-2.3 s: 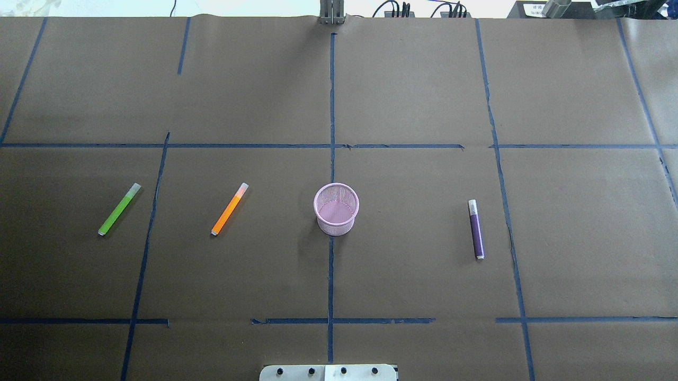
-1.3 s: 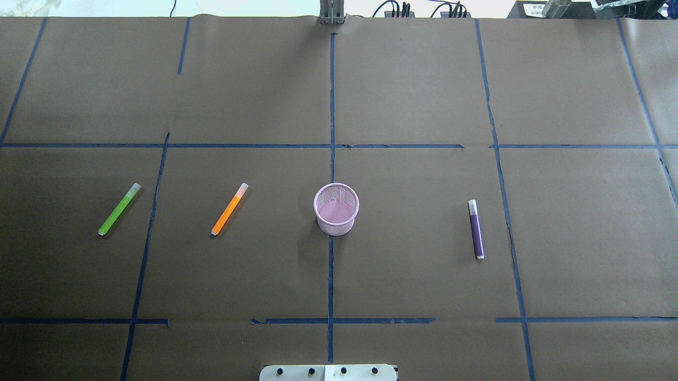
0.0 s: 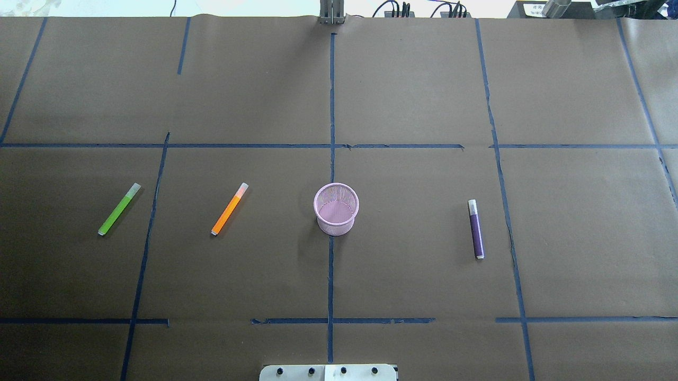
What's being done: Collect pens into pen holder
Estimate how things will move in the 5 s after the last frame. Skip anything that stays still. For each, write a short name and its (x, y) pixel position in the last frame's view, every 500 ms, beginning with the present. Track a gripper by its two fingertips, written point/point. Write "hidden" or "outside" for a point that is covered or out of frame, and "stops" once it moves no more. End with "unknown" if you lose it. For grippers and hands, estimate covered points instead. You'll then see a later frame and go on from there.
robot's left gripper: outside outside/(21, 140) (60, 146)/(96, 158) (91, 163)/(127, 175) (103, 175)/(139, 187) (112, 180)/(145, 192) (115, 183)/(145, 194) (118, 185)/(143, 194) (121, 187)/(142, 195) (123, 189)/(141, 195) (127, 193)/(133, 196)

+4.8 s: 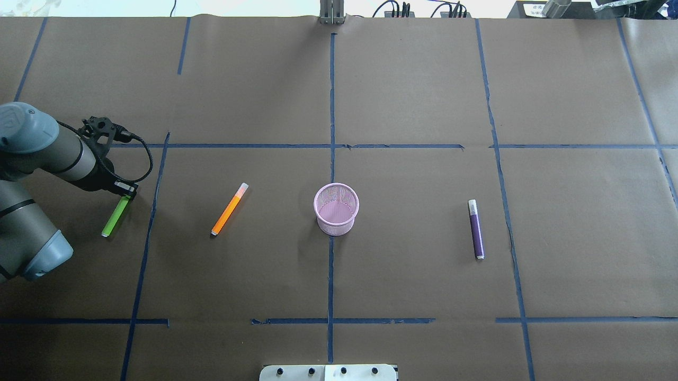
green pen: (119, 211) (123, 208) (139, 190) (163, 138) (205, 122) (252, 133) (296, 148) (329, 161) (334, 170) (333, 182) (333, 202)
robot's left gripper: (126, 193)/(134, 196) (128, 195)/(134, 198) (145, 175)/(151, 178) (169, 123)/(175, 127) (198, 89)/(205, 92) (273, 132)/(280, 135) (321, 137)/(328, 140) (329, 142)/(336, 145) (330, 150)/(337, 153) (327, 154)/(343, 161) (320, 150)/(357, 167)

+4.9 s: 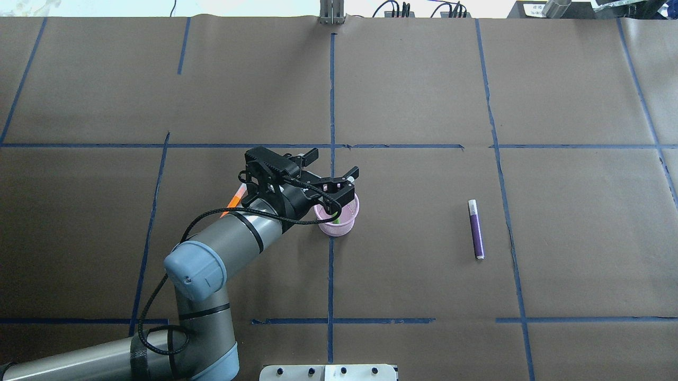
robot's left gripper: (318, 152)/(354, 169) (318, 137)/(355, 155) (296, 109)/(334, 123) (265, 101)/(304, 113) (249, 108)/(289, 118) (248, 109)/(288, 119) stops

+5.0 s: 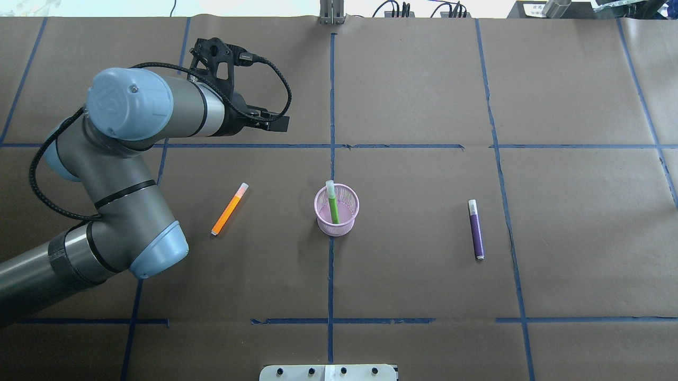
yellow pen: hidden hidden hidden hidden hidden (608, 106) (507, 135) (405, 163) (375, 167) (354, 167) (351, 162)
robot's left gripper: (244, 110)/(283, 120) (244, 110)/(284, 120) (243, 111)/(283, 121) (235, 124)/(274, 134) (228, 140)/(265, 150) (221, 150)/(257, 161) (215, 150)/(251, 162) (211, 148)/(246, 159) (208, 153)/(242, 163) (203, 156)/(238, 166) (202, 157)/(237, 167)
robot's right gripper: outside outside outside outside outside (604, 50)/(608, 51) (509, 69)/(514, 71) (419, 124)/(425, 125) (375, 150)/(381, 150) (352, 138)/(358, 137) (351, 135)/(357, 134)

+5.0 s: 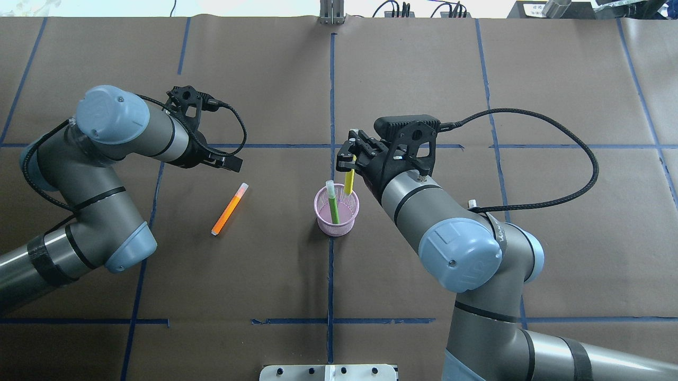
yellow pen: (351, 162) (347, 168) (344, 174) (341, 181) (339, 190) (337, 199) stops
robot's left gripper: (202, 157)/(237, 167) (201, 156)/(236, 166) (200, 155)/(234, 165) (198, 154)/(232, 164) (197, 153)/(232, 163) (198, 153)/(232, 163) (204, 163)/(238, 172) (210, 171)/(246, 179) (219, 186)/(254, 196) (223, 192)/(256, 201) (226, 195)/(252, 203)
robot's right gripper: (351, 135)/(357, 134) (349, 138)/(355, 138) (342, 146)/(348, 145) (341, 157)/(347, 156) (342, 165)/(351, 164) (324, 169)/(365, 164) (334, 154)/(378, 150) (399, 137)/(443, 140) (436, 130)/(480, 136) stops

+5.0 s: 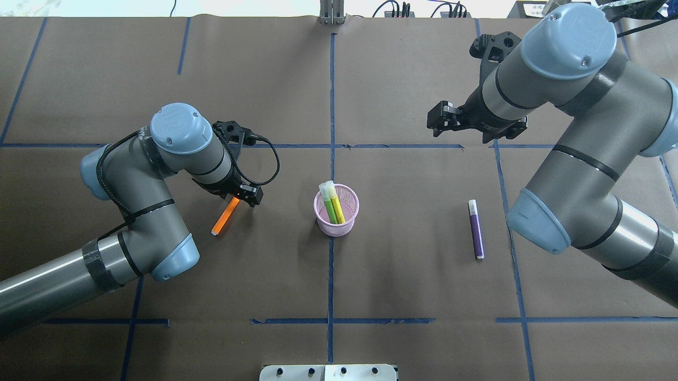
orange pen: (230, 210) (230, 210) (234, 212) (234, 209) (247, 182) (268, 161) (306, 153) (320, 171) (330, 167) (339, 170) (343, 178)
robot's left gripper: (226, 195)/(252, 203) (227, 195)/(249, 201) (237, 198)/(243, 200) (238, 192)/(244, 194) (248, 168)/(255, 170) (272, 123)/(280, 125) (301, 127)/(307, 129) (320, 154)/(326, 157) (331, 151)/(337, 153) (336, 152)/(342, 155) (341, 163)/(347, 165)
robot's right gripper: (437, 132)/(482, 138) (436, 132)/(481, 137) (437, 132)/(482, 138) (438, 133)/(483, 139) (447, 150)/(492, 156) (471, 173)/(514, 176) (478, 174)/(519, 175) (474, 171)/(515, 172) stops

